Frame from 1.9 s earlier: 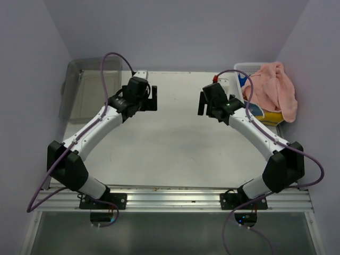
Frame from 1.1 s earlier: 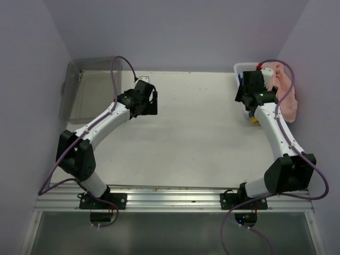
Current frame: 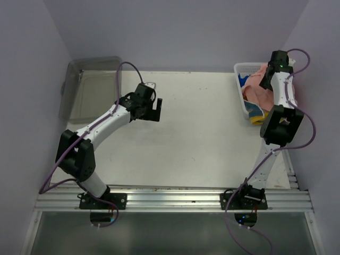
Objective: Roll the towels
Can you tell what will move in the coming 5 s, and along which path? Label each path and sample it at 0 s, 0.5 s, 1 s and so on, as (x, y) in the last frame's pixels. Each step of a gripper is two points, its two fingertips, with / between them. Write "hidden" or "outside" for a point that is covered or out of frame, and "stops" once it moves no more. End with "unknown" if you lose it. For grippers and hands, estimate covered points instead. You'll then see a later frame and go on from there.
pink towel: (273, 89) (273, 89) (272, 89) (257, 94) (219, 106) (186, 124) (176, 137) (176, 137) (175, 134) (173, 128) (178, 97)
robot's left gripper: (140, 116)/(158, 118) (139, 116)/(157, 118) (139, 115)/(157, 118) (138, 115)/(156, 117) (122, 106)/(140, 103) (110, 98)/(129, 92) (134, 143)/(152, 142) (134, 163)/(148, 162) (139, 150)/(139, 150) (138, 146)/(138, 146) (131, 76)/(131, 76)
robot's right gripper: (267, 89)/(279, 94) (273, 85)/(277, 87) (266, 87)/(278, 92) (275, 77)/(275, 77) (239, 39)/(239, 39) (165, 115)/(177, 113) (204, 118)/(217, 120) (205, 130)/(218, 133) (208, 134)/(221, 138) (203, 139)/(208, 140) (224, 68)/(224, 68)

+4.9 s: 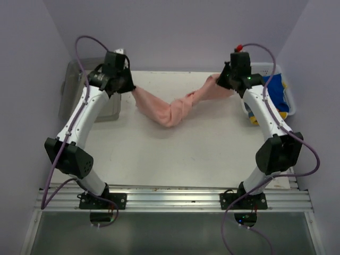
pink towel: (178, 104) (176, 77) (176, 129) (176, 129) (176, 129) (176, 129) (190, 96) (198, 86) (188, 126) stops
robot's left gripper: (133, 89)/(133, 89) (112, 84)/(112, 84) (127, 99)/(127, 99) (126, 100)/(126, 100) (125, 101)/(125, 100) (125, 101)/(125, 101) (123, 69)/(123, 69) (119, 81)/(119, 81) (130, 89)/(130, 89) (127, 93)/(128, 93) (127, 97)/(127, 97)
robot's right gripper: (218, 83)/(218, 83) (243, 90)/(243, 90) (227, 137)/(234, 141) (199, 123)/(210, 126) (217, 117)/(227, 122) (220, 114)/(220, 114) (226, 56)/(226, 56) (234, 128)/(235, 128) (230, 128)/(236, 131) (216, 106)/(225, 109) (216, 112)/(219, 113)

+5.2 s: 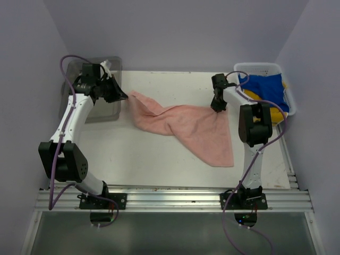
pink towel: (189, 126) (185, 101) (183, 125) (183, 127) (183, 127) (183, 126) (179, 130) (175, 134) (171, 138) (173, 156) (176, 146)
robot's left gripper: (127, 97)/(127, 97) (115, 82)/(115, 82) (118, 113)/(119, 113) (117, 112)/(117, 112) (118, 112)/(118, 112) (117, 111)/(117, 111) (111, 87)/(112, 86) (91, 75)/(91, 75) (41, 91)/(41, 90) (99, 117)/(99, 117) (110, 118)/(110, 118)
robot's right gripper: (217, 111)/(217, 111) (231, 86)/(231, 86) (232, 145)/(240, 151) (234, 151)/(242, 159) (235, 161)/(242, 169) (239, 156)/(239, 156) (265, 97)/(265, 97) (295, 87)/(295, 87) (325, 118)/(325, 118) (262, 133)/(262, 133) (249, 118)/(249, 118)

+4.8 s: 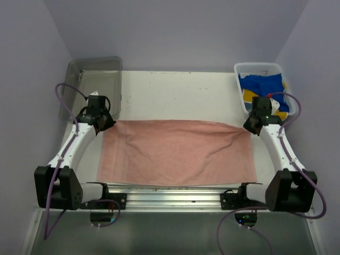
pink towel: (176, 153) (175, 136) (174, 141) (174, 145) (174, 147) (175, 147) (176, 148) (176, 148) (176, 148) (175, 148) (169, 150)
robot's left gripper: (111, 124)/(111, 124) (108, 110)/(108, 110) (106, 118)/(106, 118) (105, 132)/(105, 132) (106, 144)/(106, 144) (108, 145)/(108, 145) (107, 150)/(107, 150) (103, 157)/(112, 149) (108, 136)/(113, 132) (122, 153)/(122, 153) (108, 151)/(108, 151)
robot's right gripper: (250, 128)/(250, 128) (249, 110)/(249, 110) (248, 124)/(248, 124) (249, 138)/(249, 138) (251, 145)/(251, 145) (251, 148)/(251, 148) (252, 148)/(252, 148) (249, 148)/(254, 152) (242, 135)/(247, 139) (231, 149)/(233, 150) (222, 154)/(225, 156)

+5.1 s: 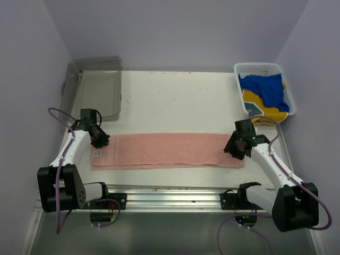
pink towel: (167, 151) (167, 151) (167, 151) (188, 145) (192, 146) (186, 149) (179, 150) (177, 151) stops
robot's left gripper: (107, 144)/(107, 144) (108, 145)/(109, 145) (112, 151)/(112, 151) (136, 152)/(136, 152) (162, 151)/(162, 151) (134, 145)/(134, 145) (136, 154)/(136, 154) (139, 154)/(139, 154) (135, 155)/(135, 155) (140, 138)/(140, 138) (140, 150)/(140, 150)
robot's right gripper: (225, 151)/(232, 155) (236, 149)/(244, 153) (239, 149)/(239, 149) (253, 129)/(253, 130) (226, 119)/(226, 119) (189, 129)/(189, 129) (159, 138)/(159, 138) (149, 144)/(149, 144) (140, 149)/(149, 146) (195, 128)/(195, 128) (203, 132)/(203, 132)

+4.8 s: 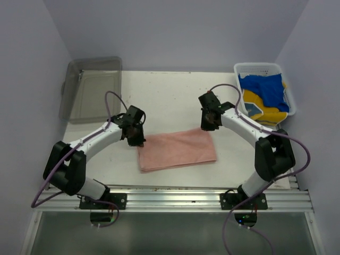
pink towel: (177, 150) (173, 150) (168, 149) (167, 149) (169, 148) (171, 143) stops
robot's left gripper: (143, 145)/(143, 145) (141, 148)/(141, 148) (156, 117)/(156, 117) (150, 117)/(150, 117) (155, 125)/(155, 125) (164, 110)/(165, 110) (145, 135)/(146, 135) (143, 142)/(146, 142) (140, 161)/(148, 160) (142, 169)/(148, 169) (147, 168)/(147, 168)
robot's right gripper: (205, 130)/(205, 130) (204, 136)/(204, 136) (191, 170)/(191, 170) (181, 152)/(181, 152) (185, 159)/(185, 159) (187, 161)/(188, 161) (183, 161)/(184, 161) (181, 158)/(182, 158) (180, 156)/(181, 156) (172, 171)/(178, 167) (172, 179)/(178, 173)

